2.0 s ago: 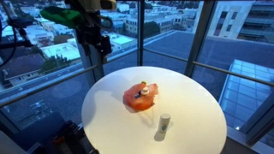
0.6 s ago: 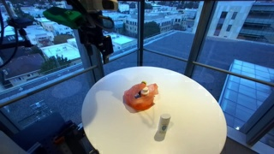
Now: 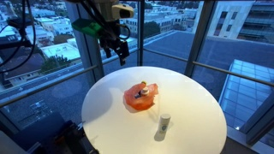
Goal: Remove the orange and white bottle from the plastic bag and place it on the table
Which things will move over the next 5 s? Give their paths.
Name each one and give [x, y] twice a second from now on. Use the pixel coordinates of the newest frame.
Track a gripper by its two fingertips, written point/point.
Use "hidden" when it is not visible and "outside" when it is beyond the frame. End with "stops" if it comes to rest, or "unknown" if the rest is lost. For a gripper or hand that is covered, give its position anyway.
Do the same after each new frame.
gripper: [122, 66]/[110, 59] [138, 75]/[127, 67] [147, 84]/[137, 76] [148, 85]/[138, 76] [150, 93]/[140, 84] [153, 100]/[144, 91] [156, 100]/[147, 91] [153, 97]/[144, 89] [151, 94]/[142, 88] [150, 94]/[141, 87] [148, 92]/[140, 86]

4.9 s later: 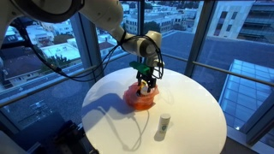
orange and white bottle: [145, 94] [145, 94] [145, 94] [145, 94] [145, 94] [145, 94] [145, 93] [146, 91] [152, 87] [157, 82] [162, 87]
gripper: [148, 92]/[140, 86] [151, 92]/[142, 86] [154, 93]/[145, 87] [155, 93]/[146, 87] [153, 93]/[144, 87] [150, 93]/[141, 87] [147, 92]/[143, 89] [148, 90]/[144, 87] [153, 81]/[148, 78] [157, 75]/[152, 72] [165, 84]/[160, 80]

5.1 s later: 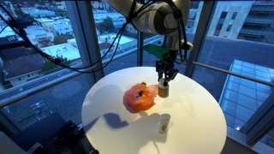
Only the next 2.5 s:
orange and white bottle: [163, 89] [160, 101] [156, 110] stops
gripper: [165, 86]/[160, 82] [161, 99]/[157, 94] [158, 108]/[154, 103] [159, 109]/[152, 100] [158, 96]/[148, 87] [154, 83]/[143, 76]

